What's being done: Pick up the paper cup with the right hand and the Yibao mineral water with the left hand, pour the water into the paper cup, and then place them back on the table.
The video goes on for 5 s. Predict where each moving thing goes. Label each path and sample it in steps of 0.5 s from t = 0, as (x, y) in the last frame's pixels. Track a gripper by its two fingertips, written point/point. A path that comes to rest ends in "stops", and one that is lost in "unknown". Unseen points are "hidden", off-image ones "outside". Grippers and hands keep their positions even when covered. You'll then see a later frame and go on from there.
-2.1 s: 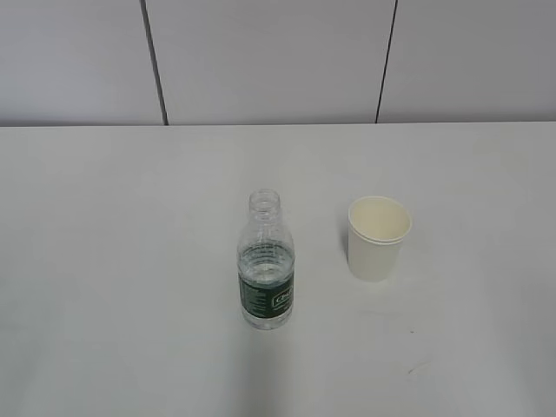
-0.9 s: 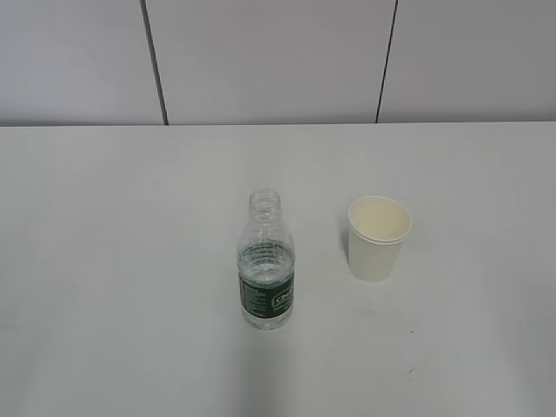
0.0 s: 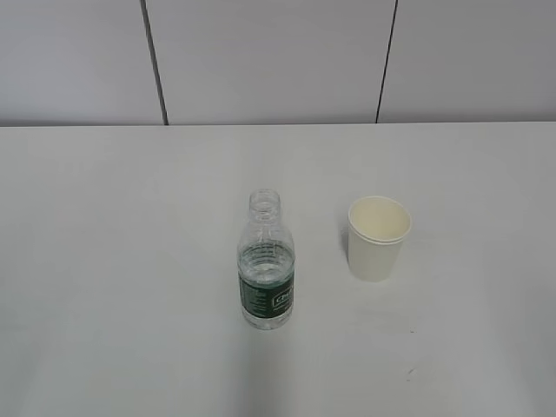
robot's left gripper: outside outside outside outside outside outside outside outside outside outside outside/(1, 169)
robot's right gripper: outside outside outside outside outside outside outside outside outside outside (519, 213)/outside

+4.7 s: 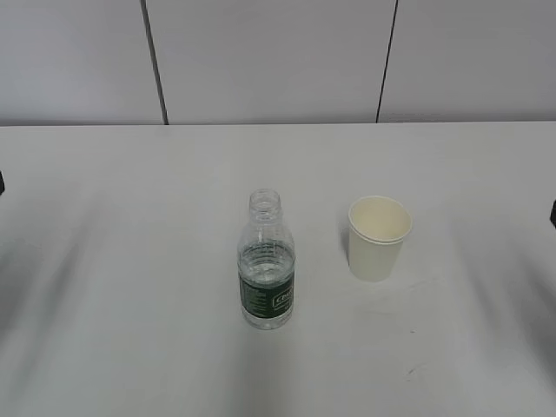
robot's left gripper: outside outside/(42, 179) (50, 190)/(94, 206) (108, 218)/(144, 240) (118, 270)/(152, 291) (119, 276)/(152, 297) (119, 276)/(152, 297) (119, 276)/(152, 297) (120, 276)/(153, 297) (130, 283)/(161, 308) (131, 283)/(161, 308)
robot's right gripper: (554, 209)/outside (497, 214)/(550, 193) (458, 253)/(502, 231) (436, 303)/(473, 281) (426, 313)/(461, 288) (406, 298)/(439, 273) (393, 281)/(424, 255) (381, 278)/(410, 251) (370, 268)/(397, 240) (365, 266)/(392, 240) (354, 265)/(380, 237)

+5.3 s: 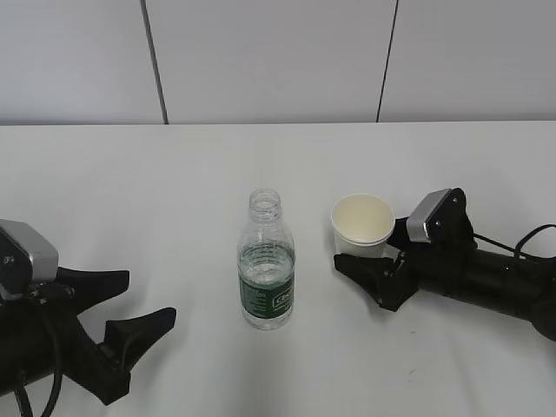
clear water bottle with green label: (266, 266) (266, 266) (266, 266) (266, 266) (266, 265) (265, 263) (264, 262) (258, 254) (252, 246) (244, 220) (247, 177)
white paper cup: (361, 232) (362, 232) (365, 229) (366, 228) (367, 228) (367, 228) (367, 228) (366, 228) (366, 229) (355, 238) (327, 255)
robot's left gripper: (135, 286)/(165, 314) (147, 300)/(174, 330) (178, 281)/(202, 312) (210, 271)/(234, 300) (248, 274)/(274, 308) (256, 261)/(284, 292) (257, 266)/(282, 293) (257, 264)/(278, 285) (252, 253)/(272, 273) (242, 218)/(263, 243) (242, 176)/(264, 202)
robot's right gripper: (339, 261)/(364, 232) (340, 256)/(363, 234) (343, 252)/(367, 231) (343, 251)/(368, 230) (344, 251)/(368, 230) (344, 250)/(368, 230) (344, 250)/(368, 229) (344, 250)/(368, 229) (342, 253)/(366, 232) (333, 265)/(353, 238) (309, 282)/(326, 250)

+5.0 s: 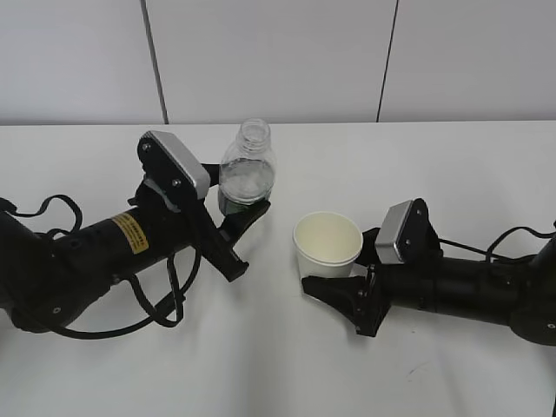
clear water bottle with green label: (247, 177) (251, 170) (254, 164) (256, 168) (257, 171) (253, 170) (250, 170) (248, 169) stops
white paper cup: (327, 255) (323, 258) (317, 262) (309, 265) (303, 267) (303, 265) (303, 264) (303, 266) (302, 269) stops
robot's left gripper: (242, 176)/(264, 202) (246, 159)/(266, 189) (247, 150)/(263, 182) (247, 147)/(258, 181) (243, 144)/(251, 177) (239, 143)/(246, 173) (239, 142)/(243, 171) (239, 137)/(242, 166) stops
robot's right gripper: (309, 282)/(326, 250) (304, 287)/(319, 255) (294, 294)/(307, 261) (286, 302)/(296, 267) (287, 296)/(298, 262) (287, 291)/(299, 259) (287, 293)/(299, 260) (287, 294)/(298, 261) (287, 301)/(297, 266) stops

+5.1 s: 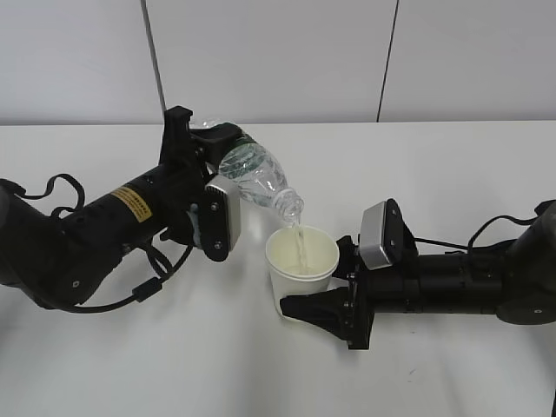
clear water bottle with green label: (246, 168) (246, 168) (246, 168) (245, 167) (244, 166) (239, 166) (234, 166) (234, 174) (256, 216) (267, 247) (266, 256)
white paper cup: (301, 271) (301, 272) (301, 272) (301, 272) (303, 271) (311, 262) (318, 253) (329, 244) (352, 233) (367, 227) (368, 227)
robot's left gripper: (238, 137)/(240, 165) (238, 137)/(240, 164) (238, 136)/(240, 164) (239, 136)/(240, 164) (237, 135)/(242, 164) (233, 138)/(250, 166) (222, 143)/(247, 160) (225, 187)/(248, 203) (263, 234)/(281, 255) (269, 265)/(285, 288) (265, 259)/(281, 280)
robot's right gripper: (287, 303)/(296, 267) (287, 303)/(297, 267) (287, 303)/(297, 267) (287, 303)/(297, 268) (287, 303)/(297, 267) (287, 300)/(298, 265) (288, 295)/(299, 261) (314, 262)/(332, 238) (333, 248)/(358, 229) (346, 247)/(373, 228) (345, 248)/(372, 229)

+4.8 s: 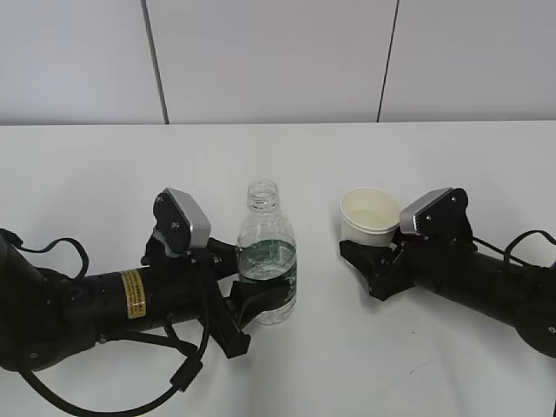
clear water bottle with green label: (267, 257) (265, 255) (264, 255) (261, 254) (258, 254) (255, 254) stops
white paper cup: (369, 226) (367, 228) (366, 229) (365, 231) (365, 233) stops
robot's left gripper: (267, 263)/(284, 285) (265, 260)/(282, 282) (265, 259)/(284, 284) (263, 260)/(282, 285) (254, 259)/(274, 284) (241, 269)/(269, 298) (225, 266)/(255, 294) (209, 285)/(238, 314) (191, 288)/(221, 317) (159, 275)/(190, 298) (112, 258)/(147, 271)
robot's right gripper: (346, 247)/(373, 228) (343, 250)/(370, 230) (341, 252)/(369, 230) (341, 255)/(369, 234) (342, 261)/(370, 239) (342, 264)/(370, 243) (349, 273)/(378, 253) (357, 282)/(388, 263) (375, 285)/(410, 268) (415, 264)/(455, 258) (443, 256)/(487, 256)

